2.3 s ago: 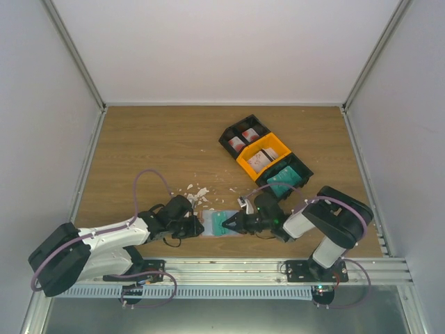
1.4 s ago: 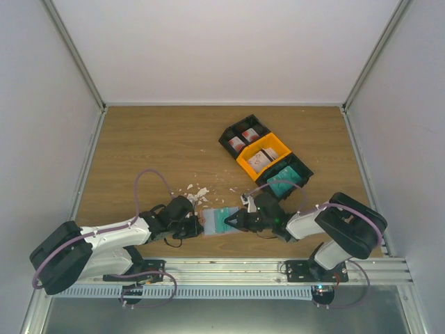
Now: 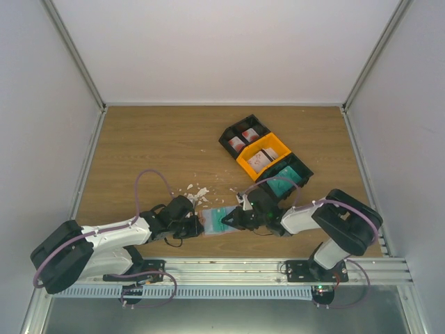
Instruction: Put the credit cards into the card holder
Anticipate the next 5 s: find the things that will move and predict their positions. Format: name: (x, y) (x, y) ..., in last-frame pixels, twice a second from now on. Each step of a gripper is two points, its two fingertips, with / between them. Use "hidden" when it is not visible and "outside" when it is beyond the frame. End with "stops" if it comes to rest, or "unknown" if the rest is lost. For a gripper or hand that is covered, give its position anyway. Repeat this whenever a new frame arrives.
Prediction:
teal credit card: (222, 220) (224, 218) (224, 217) (226, 217) (229, 216) (232, 216) (229, 217) (226, 218) (222, 219) (219, 219) (217, 220)
robot's right gripper: (223, 221)/(223, 221) (226, 219)/(227, 219) (225, 219)/(226, 219) (226, 220)/(226, 220) (230, 218)/(231, 218) (234, 218)/(234, 218) (230, 220)/(230, 220) (227, 221)/(228, 221) (224, 221)/(225, 221) (220, 221)/(224, 221) (218, 221)/(227, 220)

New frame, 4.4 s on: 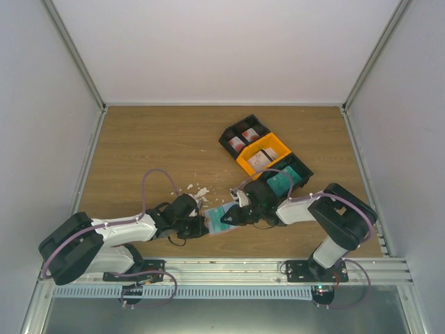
robot's left gripper: (207, 231)/(208, 231) (207, 231)/(208, 231) (208, 231)/(208, 231) (199, 230)/(206, 229) (185, 218)/(194, 216) (179, 215)/(189, 212) (181, 216)/(190, 213) (185, 216)/(197, 212) (200, 222)/(212, 220) (209, 220)/(218, 220) (208, 221)/(218, 220)
robot's right gripper: (221, 221)/(223, 221) (221, 220)/(230, 219) (214, 224)/(224, 221) (219, 218)/(232, 215) (203, 220)/(215, 217) (201, 223)/(206, 221) (200, 217)/(201, 217) (222, 209)/(222, 209) (240, 211)/(242, 211) (240, 204)/(249, 203) (229, 213)/(235, 211)

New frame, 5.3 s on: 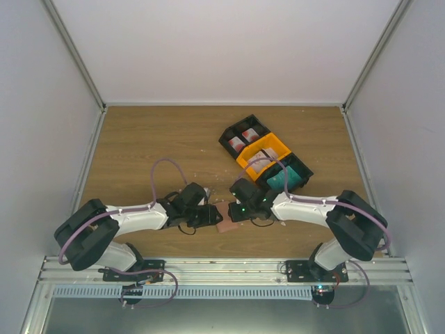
pink card holder: (225, 216) (226, 216) (232, 206) (235, 162) (233, 152) (229, 153) (235, 145) (226, 162) (220, 179) (228, 218) (227, 222)
robot's left gripper: (211, 221)/(222, 219) (217, 220)/(225, 218) (227, 208)/(229, 209) (228, 164)/(230, 166) (226, 154)/(228, 157) (221, 151)/(227, 162) (198, 147)/(220, 164) (224, 168)/(228, 167) (221, 183)/(222, 183) (225, 222)/(228, 222) (224, 228)/(231, 228)
robot's right gripper: (230, 214)/(234, 213) (233, 215)/(237, 214) (235, 204)/(245, 204) (243, 160)/(254, 165) (238, 145)/(246, 157) (236, 154)/(237, 156) (242, 146)/(243, 147) (233, 164)/(233, 165) (236, 178)/(242, 180) (245, 197)/(260, 197) (244, 218)/(257, 217)

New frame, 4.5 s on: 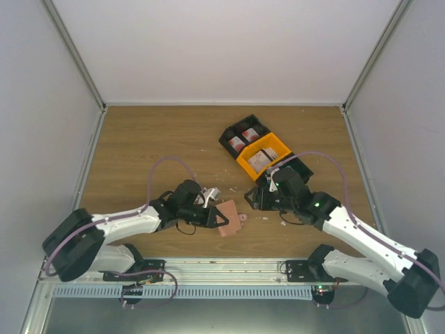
pink card holder: (228, 218) (227, 222) (227, 227) stops
robot's left gripper: (225, 222)/(228, 222) (224, 228)/(231, 228) (213, 226)/(223, 227) (214, 226)/(223, 227) (215, 226)/(224, 227) (217, 227)/(224, 227) stops
robot's right gripper: (245, 196)/(260, 197) (244, 218)/(257, 217) (237, 224)/(249, 223) (241, 223)/(242, 223) (240, 221)/(241, 221) (236, 222)/(237, 222) (233, 222)/(234, 222) stops

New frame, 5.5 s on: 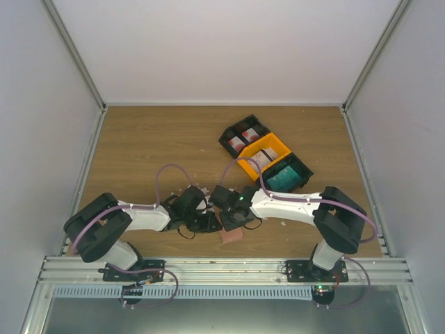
robot's right gripper: (231, 223)/(232, 223) (230, 223)/(231, 223) (227, 223)/(227, 223) (226, 223)/(226, 223) (226, 223)/(226, 223) (226, 231)/(226, 231) (222, 215)/(228, 214) (231, 224)/(241, 221) (242, 223)/(244, 223) (243, 224)/(243, 224) (236, 225)/(236, 225)

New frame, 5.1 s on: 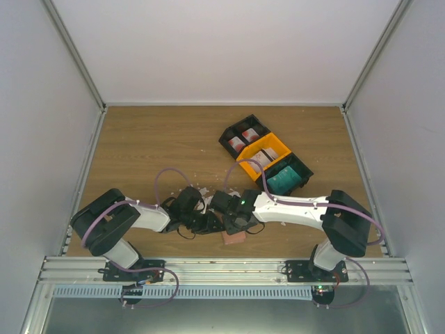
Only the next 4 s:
robot's left gripper: (221, 229)/(225, 228) (221, 229)/(224, 228) (221, 229)/(225, 228) (222, 229)/(225, 228) (222, 229)/(225, 228) (222, 229)/(225, 228) (219, 227)/(225, 226) (196, 187)/(217, 188) (139, 159)/(166, 160)
robot's right gripper: (236, 225)/(236, 225) (234, 225)/(235, 225) (234, 227)/(234, 227) (235, 223)/(235, 223) (234, 224)/(234, 224) (234, 224)/(234, 224) (227, 217)/(238, 214) (254, 185)/(281, 184) (310, 172)/(341, 180)

